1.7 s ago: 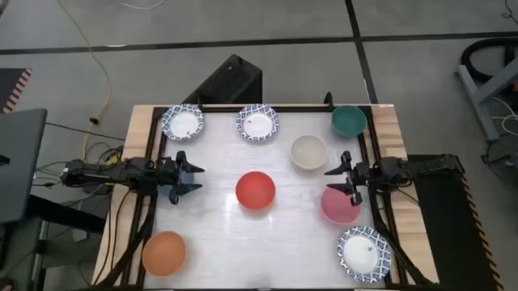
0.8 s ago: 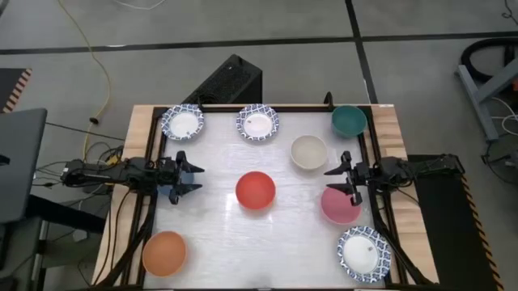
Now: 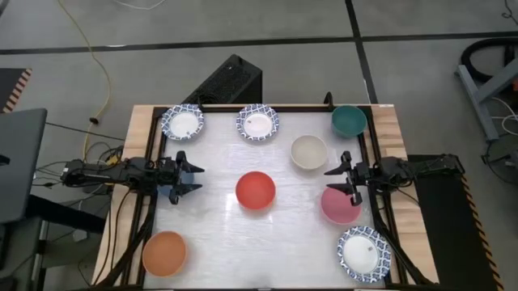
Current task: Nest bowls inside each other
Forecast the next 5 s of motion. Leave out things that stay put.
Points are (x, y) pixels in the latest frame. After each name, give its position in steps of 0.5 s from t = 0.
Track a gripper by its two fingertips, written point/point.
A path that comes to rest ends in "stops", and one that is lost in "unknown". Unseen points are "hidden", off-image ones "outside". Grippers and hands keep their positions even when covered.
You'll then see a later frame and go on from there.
robot's left gripper: (204, 172)/(202, 186) (204, 172)/(202, 185) (198, 151)/(199, 155) (196, 148)/(199, 153) (197, 151)/(197, 158) (173, 130)/(166, 138) (162, 121)/(157, 129) (165, 116)/(166, 124) (169, 113)/(180, 124) (177, 119)/(188, 129) (179, 117)/(190, 125)
robot's right gripper: (325, 185)/(323, 174) (325, 185)/(323, 173) (341, 172)/(336, 161) (347, 168)/(341, 158) (349, 152)/(345, 143) (365, 139)/(360, 130) (354, 122)/(353, 112) (315, 106)/(321, 97) (292, 109)/(298, 102) (286, 113)/(292, 105) (279, 118)/(286, 110)

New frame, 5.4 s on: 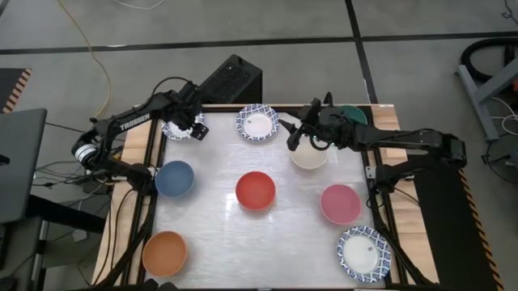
blue patterned paper plate: (257, 123) (257, 123) (257, 123) (257, 123) (255, 121) (231, 122) (224, 120) (220, 119) (220, 117) (218, 111) (217, 105)
robot's left gripper: (191, 127)/(200, 133) (190, 123)/(199, 128) (189, 122)/(197, 126) (188, 121)/(196, 126) (191, 123)/(198, 127) (203, 124)/(208, 124) (200, 122)/(204, 117) (204, 117)/(207, 111) (207, 118)/(209, 113) (207, 115)/(208, 114) (206, 111)/(206, 111)
robot's right gripper: (277, 121)/(283, 111) (256, 134)/(259, 123) (258, 145)/(258, 135) (265, 142)/(265, 133) (264, 138)/(264, 137) (243, 133)/(243, 133) (241, 127)/(241, 127) (235, 128)/(235, 128) (235, 128)/(235, 128) (236, 129)/(236, 129) (233, 136)/(234, 128)

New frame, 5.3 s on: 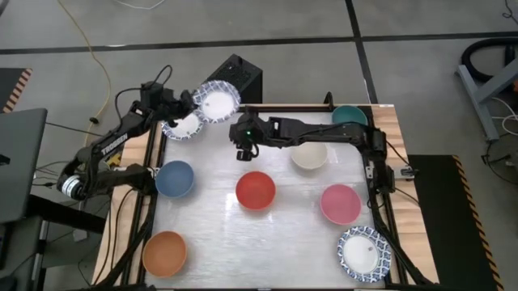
blue patterned paper plate: (216, 102) (187, 104) (181, 120) (185, 122) stops
robot's left gripper: (197, 105)/(197, 105) (170, 117)/(170, 117) (168, 131)/(168, 131) (172, 131)/(172, 130) (172, 130)/(177, 124) (175, 134)/(182, 128) (171, 139)/(180, 135) (176, 124)/(184, 120) (171, 109)/(178, 108) stops
robot's right gripper: (233, 136)/(235, 124) (237, 124)/(241, 112) (238, 129)/(241, 117) (239, 129)/(242, 117) (239, 130)/(242, 118) (240, 131)/(243, 119) (241, 132)/(244, 119) (263, 145)/(265, 133) (303, 189)/(306, 178) (334, 229)/(344, 222) (335, 257)/(347, 253)

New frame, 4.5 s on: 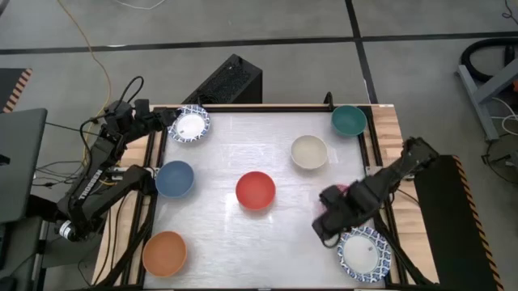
blue patterned paper plate: (364, 254) (364, 254) (364, 254) (363, 256) (361, 260) (358, 264) (312, 231) (268, 168) (227, 120) (226, 124) (221, 127)
robot's left gripper: (175, 112)/(180, 110) (174, 112)/(179, 109) (172, 111)/(178, 108) (172, 111)/(178, 108) (172, 111)/(178, 108) (172, 112)/(179, 109) (177, 115)/(182, 113) (182, 119)/(186, 120) (186, 125)/(188, 122) (190, 122)/(190, 113) (194, 121)/(194, 112)
robot's right gripper: (334, 229)/(344, 222) (335, 257)/(347, 253) (337, 266)/(348, 261) (340, 265)/(351, 260) (345, 265)/(351, 262) (342, 271)/(342, 271) (306, 256)/(306, 255) (274, 183)/(274, 183) (244, 136)/(244, 136) stops

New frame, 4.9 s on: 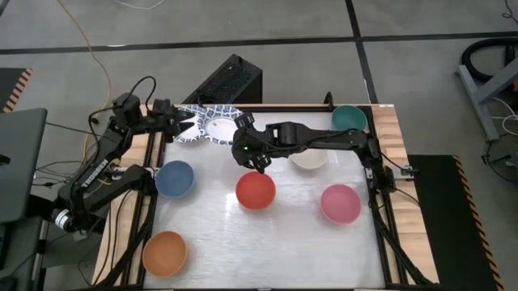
blue patterned paper plate: (222, 125) (219, 132) (219, 135) (219, 137) (220, 141) (222, 135) (218, 125) (192, 106) (192, 104) (189, 115) (190, 120)
robot's left gripper: (194, 122)/(193, 113) (197, 123)/(197, 115) (202, 128)/(202, 121) (205, 129)/(205, 125) (205, 131)/(205, 131) (204, 127)/(204, 127) (198, 118)/(198, 118) (174, 109)/(174, 109) (175, 115)/(175, 115) (174, 122)/(174, 122) (175, 127)/(175, 127)
robot's right gripper: (242, 138)/(242, 138) (238, 144)/(238, 144) (238, 146)/(238, 146) (238, 148)/(238, 148) (238, 150)/(237, 150) (237, 158)/(236, 149) (238, 158)/(240, 146) (250, 150)/(255, 138) (262, 138)/(269, 125) (285, 134)/(293, 122) (285, 133)/(292, 122)

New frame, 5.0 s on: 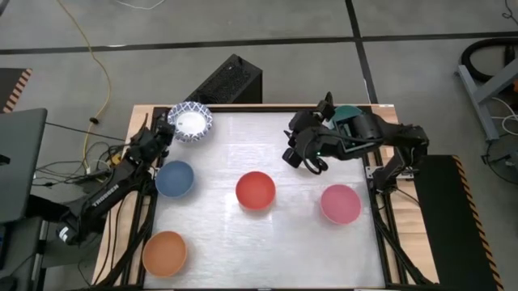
beige bowl: (309, 153) (309, 153) (309, 153) (309, 153) (309, 153) (309, 153) (309, 153) (309, 153) (299, 157) (283, 137) (263, 124)
robot's left gripper: (175, 127)/(175, 127) (174, 127)/(174, 127) (175, 130)/(177, 125) (165, 131)/(171, 126) (176, 131)/(181, 127) (174, 124)/(177, 120) (173, 124)/(176, 119) (173, 124)/(176, 119) (174, 124)/(176, 119) (186, 124)/(189, 119) (204, 122)/(207, 119)
robot's right gripper: (285, 133)/(292, 122) (285, 134)/(292, 122) (284, 136)/(291, 125) (284, 136)/(291, 125) (286, 136)/(292, 125) (321, 139)/(330, 133) (318, 153)/(326, 149) (318, 151)/(326, 147) (313, 153)/(314, 152) (297, 133)/(298, 133) (274, 111)/(274, 111)

